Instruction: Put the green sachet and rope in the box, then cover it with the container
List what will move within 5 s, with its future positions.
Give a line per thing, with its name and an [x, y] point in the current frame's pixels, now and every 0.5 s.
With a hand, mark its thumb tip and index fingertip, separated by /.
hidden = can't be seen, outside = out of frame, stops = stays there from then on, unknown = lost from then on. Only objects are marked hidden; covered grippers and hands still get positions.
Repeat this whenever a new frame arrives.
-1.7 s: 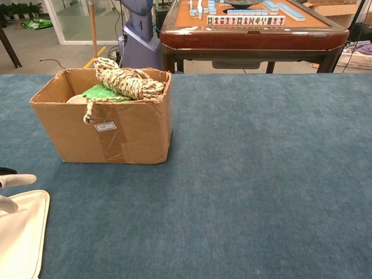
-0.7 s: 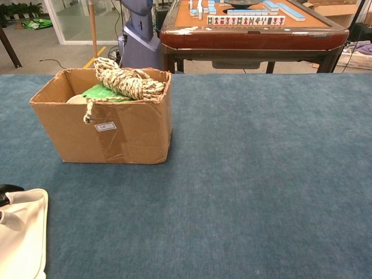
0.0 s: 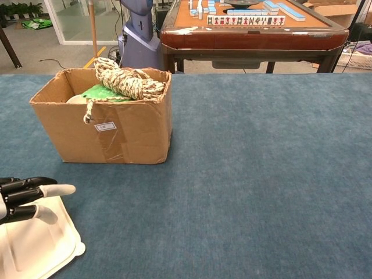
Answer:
cream lidded container: [26, 235] [26, 235] [26, 235] [26, 235] [26, 235] [26, 235] [25, 235] [28, 233] [29, 232] [33, 230] [13, 228]
five-fingered robot hand: [55, 220]/[74, 189] [43, 218]/[61, 186] [38, 217]/[57, 185] [41, 219]/[59, 187] [41, 224]/[59, 192] [44, 229]/[64, 195] [36, 238]/[65, 198] [22, 246]/[60, 199] [15, 248]/[55, 198] [13, 242]/[55, 189] [5, 236]/[61, 176]

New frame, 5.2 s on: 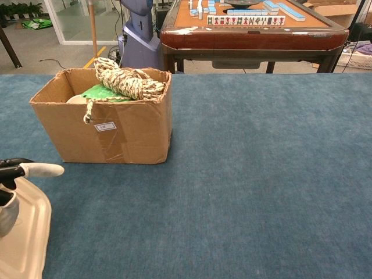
cream lidded container: [6, 227] hidden hidden [8, 55] [50, 15] [87, 21] [89, 55] [94, 78] [89, 64] [97, 68] [96, 87]
five-fingered robot hand: [2, 234]/[63, 170] [0, 184]/[48, 124] [0, 100]/[30, 37] [5, 15]/[52, 0] [38, 0]/[87, 0] [73, 0]/[119, 0] [84, 16]/[123, 0] [105, 47]/[148, 16] [108, 32]/[144, 8] [119, 40]/[153, 15] [119, 63]/[160, 23]

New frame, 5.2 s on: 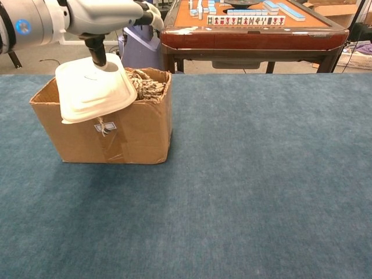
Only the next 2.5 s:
five-fingered robot hand: [116, 68]/[162, 27] [84, 72]/[130, 19] outside outside outside outside

